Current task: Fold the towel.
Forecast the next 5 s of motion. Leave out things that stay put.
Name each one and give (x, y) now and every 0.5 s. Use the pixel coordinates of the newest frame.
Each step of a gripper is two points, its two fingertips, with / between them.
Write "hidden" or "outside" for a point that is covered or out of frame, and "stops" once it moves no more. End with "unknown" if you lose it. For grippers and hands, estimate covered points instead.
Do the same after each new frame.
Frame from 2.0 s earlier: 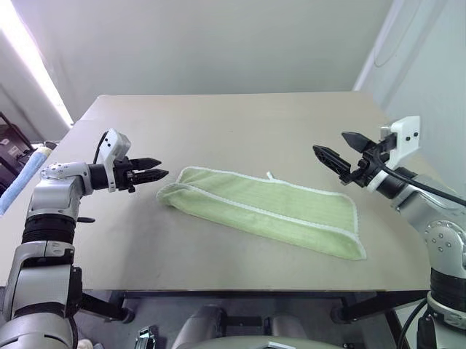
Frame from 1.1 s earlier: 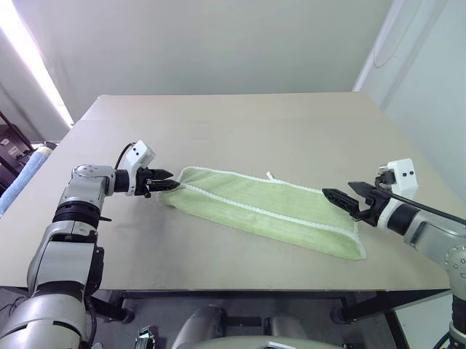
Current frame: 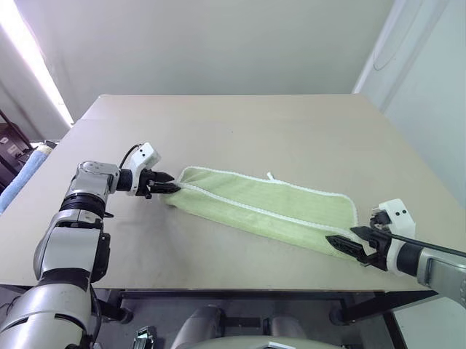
light green towel: (268, 211) (268, 211) (269, 210) (265, 211) (262, 210) (262, 210) (260, 211) (259, 211) (258, 211) (258, 211) (260, 206)
left gripper: (181, 188)/(175, 179) (182, 188)/(176, 179) (188, 191)/(181, 183) (181, 188)/(178, 185) (178, 196)/(171, 185) (178, 195)/(172, 187) (176, 193)/(174, 191) (173, 192)/(171, 188) (172, 193)/(169, 184) (172, 198)/(170, 191) (172, 188)/(171, 185)
right gripper: (325, 236)/(349, 228) (339, 235)/(348, 232) (336, 231)/(341, 230) (336, 234)/(341, 232) (333, 231)/(338, 230) (333, 232)/(338, 230) (333, 232)/(337, 230) (331, 232)/(335, 231) (328, 233)/(332, 232) (327, 233)/(332, 232) (333, 218)/(338, 216)

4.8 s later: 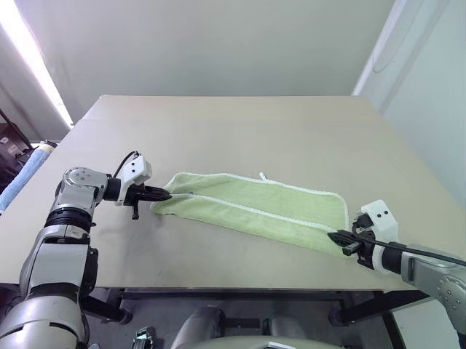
light green towel: (258, 211) (261, 199) (272, 153) (268, 146) (258, 187) (254, 202) (257, 208) (259, 206) (259, 203) stops
left gripper: (172, 196)/(170, 193) (173, 176)/(171, 173) (176, 115)/(174, 112) (170, 108)/(167, 105) (159, 167)/(157, 165) (150, 195)/(148, 193) (154, 190)/(151, 188) (170, 176)/(168, 173) (178, 167)/(176, 164) (180, 164)/(168, 153) (192, 162)/(177, 145)
right gripper: (327, 233)/(332, 232) (343, 194)/(347, 193) (366, 134)/(369, 132) (362, 141)/(365, 139) (343, 193)/(347, 191) (346, 225)/(350, 223) (344, 230)/(348, 227) (341, 208)/(345, 207) (334, 200)/(339, 198) (331, 188)/(350, 182) (328, 189)/(343, 195)

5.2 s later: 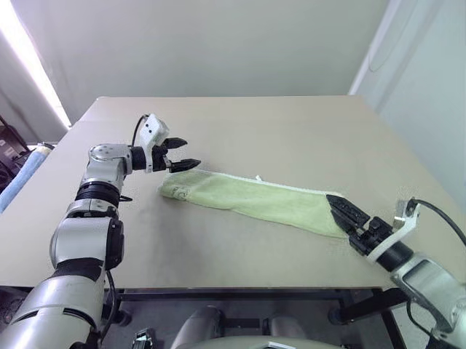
light green towel: (259, 202) (259, 202) (260, 202) (259, 200) (271, 200) (291, 202) (262, 200) (252, 202) stops
left gripper: (201, 161)/(188, 142) (210, 185)/(202, 163) (213, 208)/(211, 183) (217, 216)/(216, 189) (216, 212)/(213, 185) (213, 207)/(209, 181) stops
right gripper: (326, 195)/(331, 210) (325, 206)/(329, 226) (328, 206)/(333, 231) (327, 203)/(332, 222) (341, 203)/(344, 210) (358, 202)/(361, 208) (287, 198)/(291, 203) (277, 205)/(279, 209) (262, 210)/(264, 214) (257, 201)/(272, 204) (252, 198)/(278, 197)

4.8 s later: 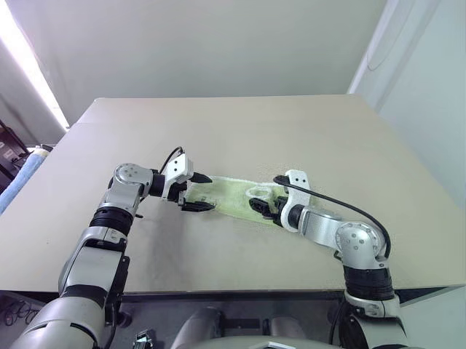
light green towel: (249, 202) (249, 202) (249, 202) (249, 202) (249, 202) (249, 202) (246, 201) (229, 197) (218, 194) (230, 195) (238, 197)
left gripper: (216, 207)/(213, 181) (216, 207)/(213, 181) (214, 204)/(210, 179) (201, 192)/(198, 179) (197, 187)/(193, 187) (206, 192)/(202, 193) (205, 193)/(202, 193) (183, 187)/(180, 188) (170, 180)/(168, 180) (204, 181)/(202, 181) (234, 191)/(231, 192)
right gripper: (249, 200)/(275, 200) (257, 196)/(282, 193) (263, 195)/(286, 188) (262, 185)/(285, 181) (262, 172)/(286, 175) (262, 186)/(286, 183) (264, 210)/(286, 193) (268, 214)/(290, 197) (271, 219)/(292, 201) (269, 222)/(290, 204) (270, 224)/(292, 206)

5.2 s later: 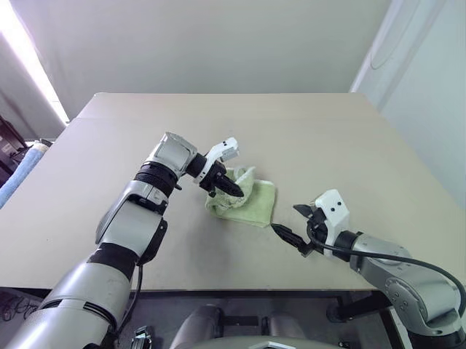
left gripper: (244, 195)/(241, 196) (255, 202)/(253, 203) (263, 204)/(259, 196) (239, 161)/(233, 151) (232, 182)/(228, 169) (231, 199)/(229, 185) (231, 170)/(225, 159) (217, 183)/(213, 172) (219, 183)/(214, 171) stops
right gripper: (271, 224)/(293, 207) (273, 225)/(296, 208) (274, 225)/(297, 208) (269, 189)/(294, 176) (254, 189)/(277, 177) (241, 200)/(260, 188) (240, 191)/(263, 174) (232, 228)/(246, 201) (233, 225)/(245, 196) (234, 223)/(243, 191) (234, 219)/(240, 186)

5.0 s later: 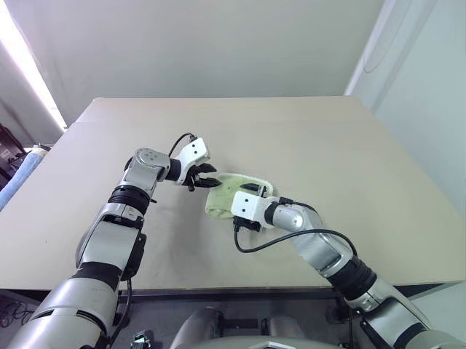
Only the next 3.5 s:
light green towel: (239, 198) (238, 197) (248, 188) (335, 167) (374, 196) (375, 197) (373, 198) (365, 196)
right gripper: (234, 219)/(240, 186) (230, 212)/(235, 191) (240, 193)/(242, 188) (321, 167)/(325, 162) (354, 196)/(362, 187) (357, 195)/(383, 177) (363, 159)/(392, 153) (350, 182)/(373, 174)

